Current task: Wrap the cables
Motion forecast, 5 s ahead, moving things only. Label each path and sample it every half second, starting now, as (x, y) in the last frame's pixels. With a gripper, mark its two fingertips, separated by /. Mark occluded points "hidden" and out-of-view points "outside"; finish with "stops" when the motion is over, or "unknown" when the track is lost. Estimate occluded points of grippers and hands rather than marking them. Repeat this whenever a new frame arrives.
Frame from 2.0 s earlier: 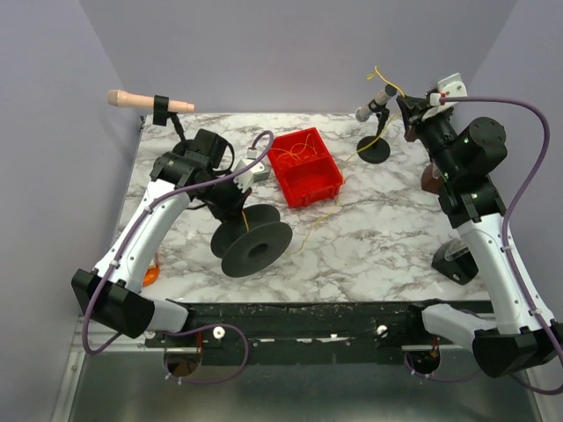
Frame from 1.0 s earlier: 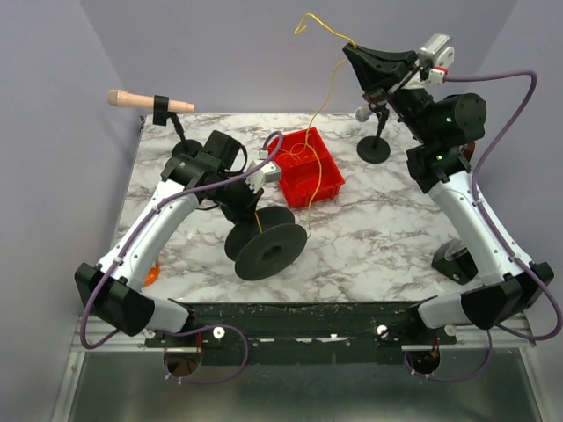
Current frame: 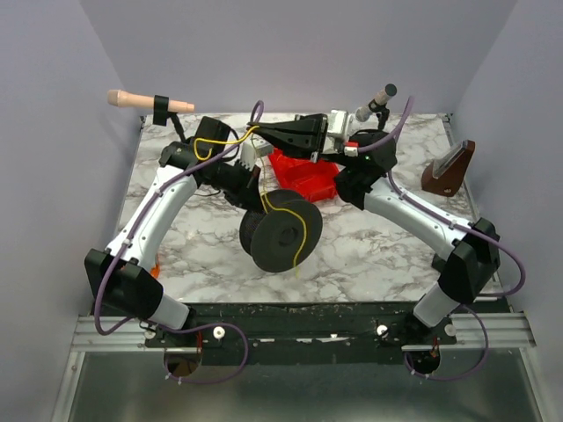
black spool: (281, 230) (270, 232) (264, 241) (275, 252) (293, 246) (291, 228) (291, 219) (290, 209) (286, 179) (271, 150) (265, 146)
yellow cable: (267, 200) (313, 167) (322, 160) (311, 158) (294, 155) (288, 151) (283, 156) (271, 177) (265, 187) (270, 176) (280, 172)
robot's left gripper: (264, 211)/(264, 211) (254, 212)/(254, 212) (252, 225)/(252, 225) (262, 232)/(262, 232) (277, 222)/(277, 222) (272, 207)/(272, 207) (269, 201)/(269, 201) (268, 192)/(268, 192) (263, 169)/(263, 169) (242, 142)/(242, 142) (238, 138)/(238, 138)
robot's right gripper: (251, 124)/(251, 124) (347, 75)/(347, 75) (345, 55)/(345, 55) (328, 44)/(328, 44) (288, 60)/(288, 60) (283, 98)/(283, 98) (289, 132)/(289, 132) (278, 170)/(278, 170) (263, 198)/(263, 198) (280, 218)/(280, 218) (316, 204)/(316, 204)

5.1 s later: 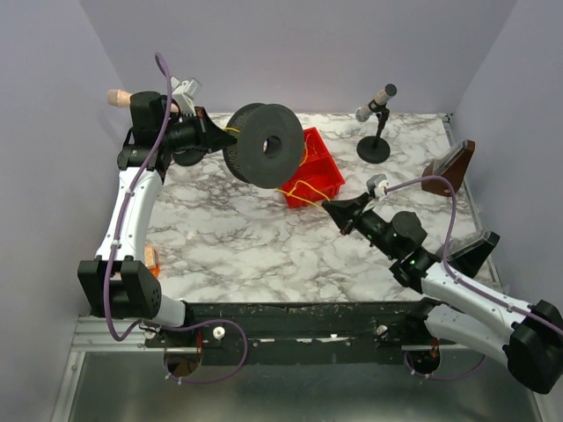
black spool: (264, 146) (258, 142) (253, 140) (254, 142) (254, 145) (261, 182) (281, 230) (287, 236) (296, 227) (299, 177) (301, 176)
yellow cable: (281, 172) (280, 173) (280, 176) (289, 178) (298, 180) (312, 194) (325, 199) (310, 183) (274, 192) (267, 167) (258, 164)
robot's left gripper: (236, 139)/(236, 139) (228, 135)/(228, 135) (225, 134)/(225, 134) (224, 134)/(224, 134) (226, 139)/(226, 139) (237, 171)/(237, 171) (261, 211)/(261, 211) (270, 216)/(270, 216) (277, 206)/(277, 206) (273, 164)/(273, 164) (275, 167)/(275, 167)
robot's right gripper: (324, 202)/(324, 202) (338, 201)/(338, 201) (337, 210)/(337, 210) (351, 202)/(351, 202) (375, 187)/(375, 187) (386, 152)/(386, 152) (377, 117)/(377, 117) (329, 112)/(329, 112) (267, 151)/(267, 151) (251, 178)/(251, 178) (235, 110)/(235, 110)

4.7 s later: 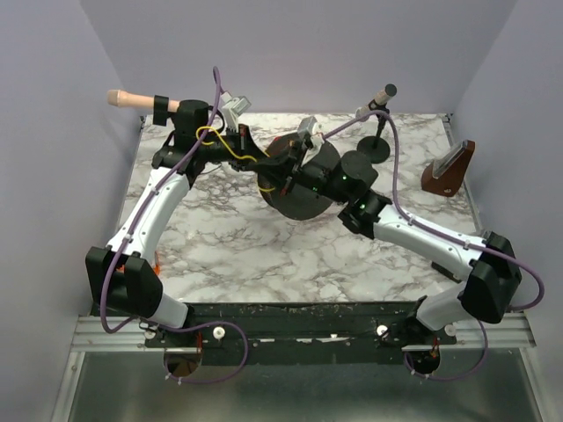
black spool: (299, 176) (302, 176) (293, 148) (279, 131) (272, 145) (279, 168) (293, 184) (300, 195) (293, 202) (281, 204) (276, 202)
yellow cable: (265, 164) (253, 163) (246, 163) (260, 158) (282, 160) (290, 160) (289, 165) (289, 176) (286, 185) (274, 204) (275, 222)
robot's left gripper: (273, 163)/(273, 163) (277, 164)/(277, 164) (260, 142)/(260, 142) (245, 121)/(245, 121) (240, 135)/(240, 135) (246, 165)/(246, 165) (264, 191)/(264, 191) (267, 195)/(267, 195) (262, 198)/(262, 198) (254, 200)/(254, 200) (252, 202)/(252, 202)
robot's right gripper: (250, 163)/(250, 163) (223, 133)/(223, 133) (226, 166)/(226, 166) (275, 204)/(275, 204) (318, 190)/(318, 190) (329, 150)/(329, 150) (305, 130)/(305, 130) (301, 148)/(301, 148) (297, 170)/(298, 160) (298, 170)/(303, 149) (301, 175)/(310, 156)

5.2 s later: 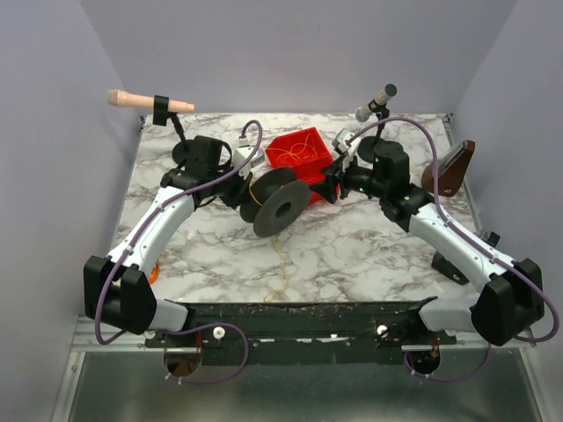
black spool: (274, 201) (276, 200) (277, 201) (282, 190) (284, 186) (280, 195) (271, 217) (283, 222) (294, 202) (293, 170) (290, 158)
yellow cable: (275, 229) (276, 229) (277, 229) (278, 220) (279, 215) (280, 214) (281, 210) (281, 202) (281, 192) (283, 174) (284, 166)
robot's left gripper: (252, 200)/(252, 200) (252, 199)/(252, 199) (253, 200)/(253, 200) (257, 191)/(257, 191) (260, 187)/(260, 187) (255, 187)/(255, 187) (246, 210)/(246, 210) (256, 218)/(256, 218) (270, 201)/(270, 201) (264, 165)/(264, 165) (261, 157)/(261, 157)
robot's right gripper: (309, 188)/(320, 172) (298, 274)/(294, 252) (290, 289)/(278, 268) (285, 293)/(270, 274) (275, 288)/(265, 274) (300, 258)/(300, 258) (326, 200)/(326, 200) (287, 159)/(287, 159) (255, 189)/(255, 189) (261, 204)/(261, 204) (276, 199)/(276, 199)

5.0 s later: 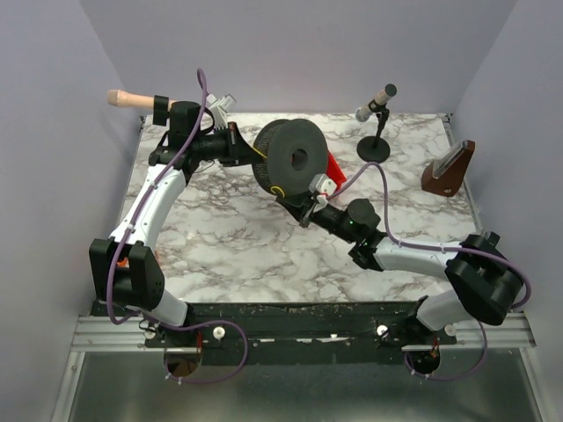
black spool: (290, 158) (291, 146) (289, 138) (291, 143) (297, 157) (297, 171) (303, 166) (299, 181) (291, 199) (278, 208) (271, 217)
yellow cable: (284, 166) (287, 155) (290, 148) (292, 153) (299, 165) (298, 177) (303, 169) (299, 180) (289, 192) (271, 204) (265, 214)
robot's left gripper: (262, 157)/(262, 157) (262, 148)/(262, 148) (261, 147)/(261, 147) (263, 152)/(263, 152) (269, 162)/(269, 162) (269, 175)/(269, 175) (274, 175)/(274, 175) (264, 194)/(264, 194) (254, 203)/(254, 203) (238, 210)/(238, 210) (237, 216)/(237, 216)
robot's right gripper: (276, 199)/(277, 199) (288, 186)/(289, 185) (304, 177)/(304, 177) (306, 184)/(306, 184) (311, 193)/(311, 193) (311, 198)/(311, 198) (331, 176)/(331, 176) (325, 182)/(325, 182) (315, 202)/(316, 202) (305, 216)/(308, 214) (308, 214)/(316, 207)

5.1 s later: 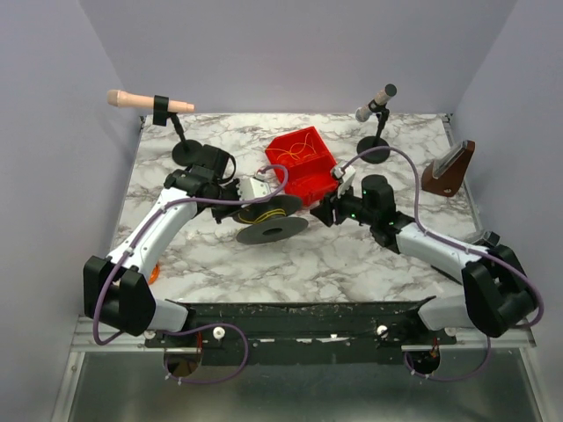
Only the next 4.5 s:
black spool: (270, 219) (271, 220) (272, 218) (274, 220) (278, 220) (284, 218) (269, 208) (255, 199) (242, 193) (238, 203)
yellow cable: (264, 215) (265, 216) (266, 214) (267, 214) (272, 212) (279, 210) hidden hidden hidden hidden
robot's left gripper: (237, 216)/(237, 216) (238, 216)/(238, 216) (239, 213)/(239, 213) (243, 213)/(243, 213) (245, 208)/(246, 212) (237, 193)/(243, 205) (224, 197)/(233, 207) (194, 172)/(216, 183) (184, 168)/(209, 176) (177, 186)/(192, 188)
robot's right gripper: (310, 212)/(320, 202) (298, 229)/(304, 198) (287, 234)/(288, 205) (286, 228)/(287, 223) (288, 229)/(288, 229) (296, 220)/(296, 220) (299, 209)/(299, 209) (290, 195)/(290, 195) (251, 184)/(251, 184) (247, 198)/(247, 198)

